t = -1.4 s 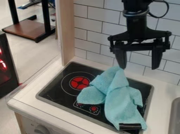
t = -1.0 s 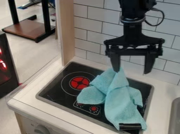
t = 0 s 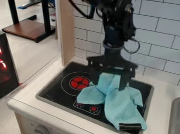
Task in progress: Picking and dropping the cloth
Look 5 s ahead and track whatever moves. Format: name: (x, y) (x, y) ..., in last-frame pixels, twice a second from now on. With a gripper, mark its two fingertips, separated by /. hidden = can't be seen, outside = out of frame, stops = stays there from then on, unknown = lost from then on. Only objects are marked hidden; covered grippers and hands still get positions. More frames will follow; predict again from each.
light blue cloth: (115, 97) (115, 97) (115, 97) (114, 97) (113, 96) (112, 93) (115, 82) (118, 68) (121, 55) (112, 52) (102, 49)
black robot gripper: (95, 85)/(120, 90) (100, 94)/(124, 100) (97, 98)/(120, 104) (103, 98)/(112, 101) (102, 93)/(108, 95) (102, 80)/(107, 81) outside outside outside outside outside

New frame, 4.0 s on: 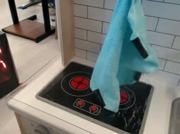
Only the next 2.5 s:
light blue cloth: (121, 55) (112, 52) (102, 49) (94, 51) (95, 74) (97, 78)
black robot gripper: outside outside outside outside (114, 51)/(119, 51) (125, 69)/(131, 70)

